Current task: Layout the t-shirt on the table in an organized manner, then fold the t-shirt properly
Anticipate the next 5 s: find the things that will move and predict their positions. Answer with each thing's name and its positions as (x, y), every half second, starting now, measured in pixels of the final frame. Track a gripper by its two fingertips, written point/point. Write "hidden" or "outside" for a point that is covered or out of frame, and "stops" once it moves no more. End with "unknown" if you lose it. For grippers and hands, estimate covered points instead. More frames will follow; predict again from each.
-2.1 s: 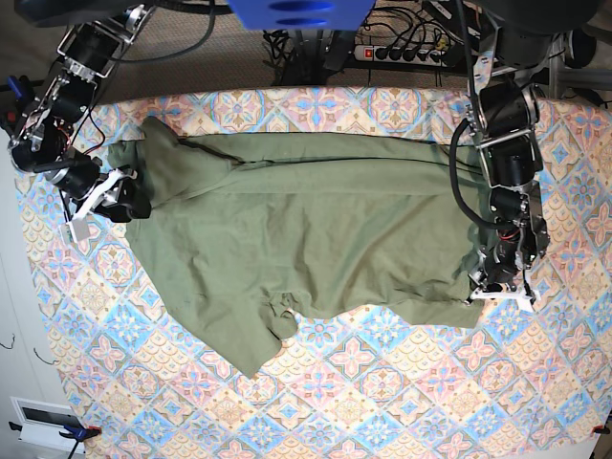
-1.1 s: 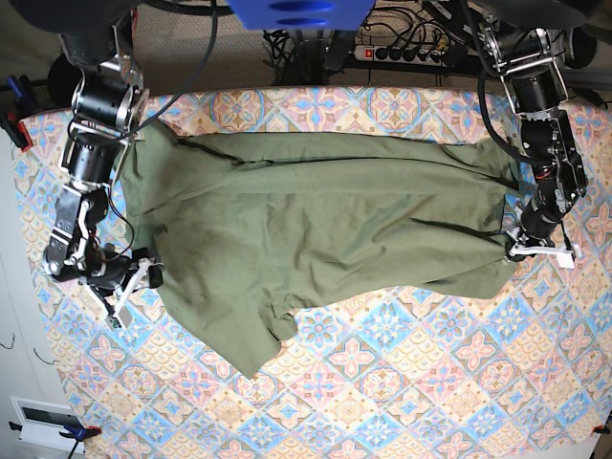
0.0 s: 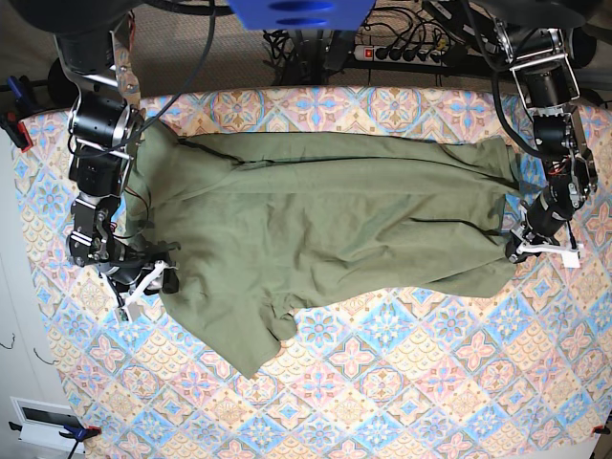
green t-shirt: (308, 224) (308, 224) (308, 224) (308, 224) (308, 224) (308, 222) (317, 202) (322, 194) stops
robot's left gripper: (506, 254)/(506, 255) (506, 251)/(505, 252) (506, 251)/(505, 252) (505, 251)/(505, 252) (505, 252)/(505, 253) (507, 263)/(507, 264) (539, 250)/(538, 251) (543, 211)/(542, 211) (524, 186)/(519, 189) (543, 223)/(519, 240) (529, 228)/(506, 252)
robot's right gripper: (176, 279)/(160, 280) (173, 282)/(157, 284) (169, 287)/(152, 288) (168, 275)/(154, 276) (162, 277)/(160, 278) (152, 266)/(150, 266) (118, 251)/(116, 252) (98, 203)/(97, 204) (109, 213)/(106, 214) (170, 265)/(153, 274) (193, 276)/(177, 284)

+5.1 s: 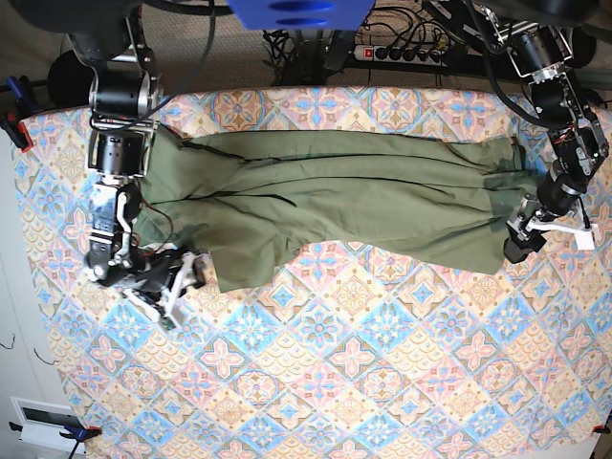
green t-shirt: (322, 194) (322, 194) (322, 194) (322, 194) (323, 194) (324, 194) (328, 192) stops
robot's left gripper: (529, 229)/(506, 252) (529, 229)/(506, 253) (529, 229)/(506, 253) (529, 229)/(506, 253) (529, 228)/(506, 252) (528, 225)/(505, 248) (525, 220)/(510, 236) (538, 224)/(536, 226) (572, 191)/(571, 192) (543, 184)/(534, 190) (513, 191)/(502, 198)
robot's right gripper: (201, 271)/(185, 279) (236, 274)/(221, 281) (229, 269)/(214, 276) (220, 263)/(205, 269) (237, 257)/(223, 263) (231, 258)/(231, 258) (204, 176)/(203, 177) (189, 140)/(180, 146) (167, 168)/(150, 177) stops

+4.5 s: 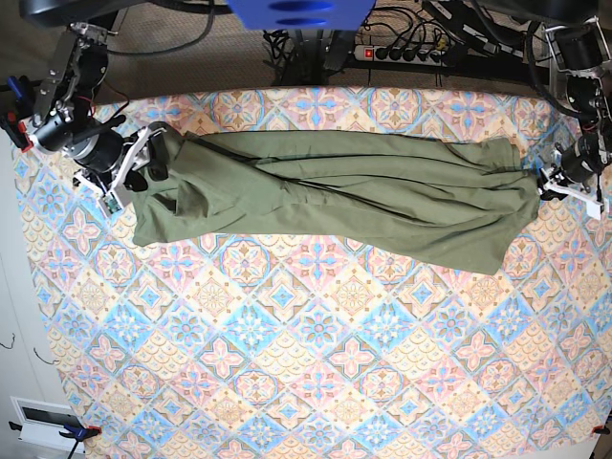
green t-shirt: (335, 190) (332, 190) (330, 190) (350, 187) (386, 182) (378, 181) (369, 181) (371, 181) stops
robot's left gripper: (543, 184)/(534, 190) (513, 191)/(502, 198) (498, 185)/(470, 195) (483, 180)/(481, 181) (589, 202)/(588, 203) (466, 196)/(464, 196) (446, 178)/(443, 178) (476, 179)/(457, 184) (489, 189)/(466, 198) (525, 183)/(507, 198) (533, 177)/(515, 194)
robot's right gripper: (164, 166)/(147, 175) (165, 165)/(148, 175) (164, 165)/(147, 174) (164, 177)/(146, 186) (164, 179)/(147, 189) (163, 178)/(146, 187) (163, 178)/(146, 188) (163, 178)/(146, 187) (219, 157)/(195, 177) (254, 163)/(232, 176) (276, 162)/(255, 171)

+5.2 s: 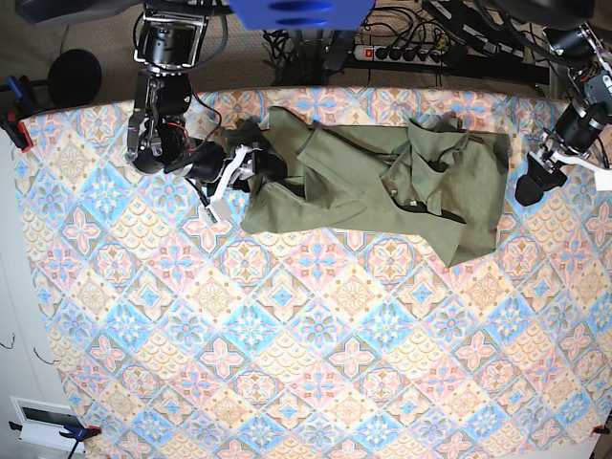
green t-shirt: (375, 181) (373, 189) (288, 203) (268, 209) (290, 211) (312, 212) (320, 213) (323, 212) (323, 212) (318, 211) (318, 211)
robot's left gripper: (533, 177)/(515, 194) (536, 183)/(517, 201) (533, 184)/(512, 201) (496, 184)/(496, 185) (494, 181)/(494, 182) (465, 191)/(464, 191) (390, 211)/(389, 211) (364, 234)/(363, 234) (364, 235)/(364, 235) (363, 227)/(363, 227) (363, 227)/(363, 227)
robot's right gripper: (282, 161)/(262, 171) (252, 185)/(250, 186) (132, 219)/(131, 219) (183, 238)/(181, 239) (276, 240)/(275, 241) (316, 228)/(315, 231) (318, 206)/(317, 209) (370, 193)/(370, 196) (349, 237)/(341, 260) (281, 244)/(265, 259) (250, 242)/(227, 258)

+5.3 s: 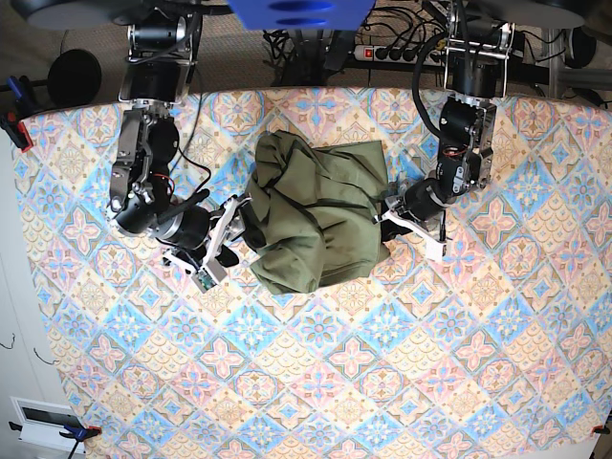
green t-shirt: (318, 211) (323, 211) (323, 211) (320, 210) (319, 210) (319, 209) (320, 207) (324, 204) (331, 201) (334, 193) (332, 195)
robot's left gripper: (363, 227)/(363, 227) (363, 227)/(362, 227) (386, 226)/(385, 227) (377, 248)/(376, 248) (399, 275)/(368, 270) (351, 273)/(318, 256) (333, 248)/(332, 247) (385, 195)/(384, 195) (374, 152)/(373, 152) (373, 140)/(371, 140) (426, 181)/(414, 179)
robot's right gripper: (259, 232)/(237, 247) (330, 198)/(312, 219) (360, 198)/(346, 224) (282, 257)/(261, 274) (274, 254)/(253, 271) (264, 259)/(243, 275) (264, 259)/(242, 276) (264, 260)/(242, 277) (288, 238)/(268, 257) (301, 224)/(283, 245) (281, 223)/(265, 240)

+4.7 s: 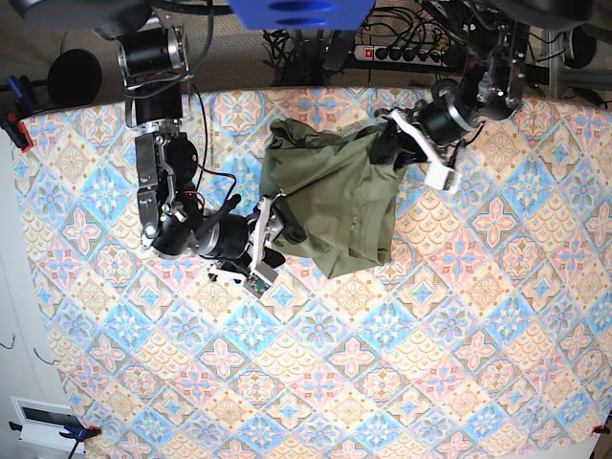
green t-shirt: (332, 195) (333, 195) (333, 195) (333, 195) (331, 194) (331, 194) (352, 212) (353, 208) (357, 206) stops
robot's left gripper: (384, 155)/(372, 151) (443, 229)/(433, 230) (390, 272)/(383, 278) (394, 253)/(385, 260) (376, 255)/(352, 260) (352, 255)/(350, 255) (399, 299)/(397, 300) (412, 235)/(406, 237) (460, 256)/(454, 259) (440, 219)/(433, 220) (390, 166)/(382, 166)
robot's right gripper: (296, 227)/(279, 247) (264, 216)/(252, 230) (264, 205)/(254, 215) (263, 204)/(253, 214) (263, 204)/(254, 214) (263, 204)/(254, 214) (262, 204)/(253, 214) (274, 214)/(264, 224) (299, 215)/(290, 226) (298, 176)/(290, 187) (255, 223)/(246, 233)

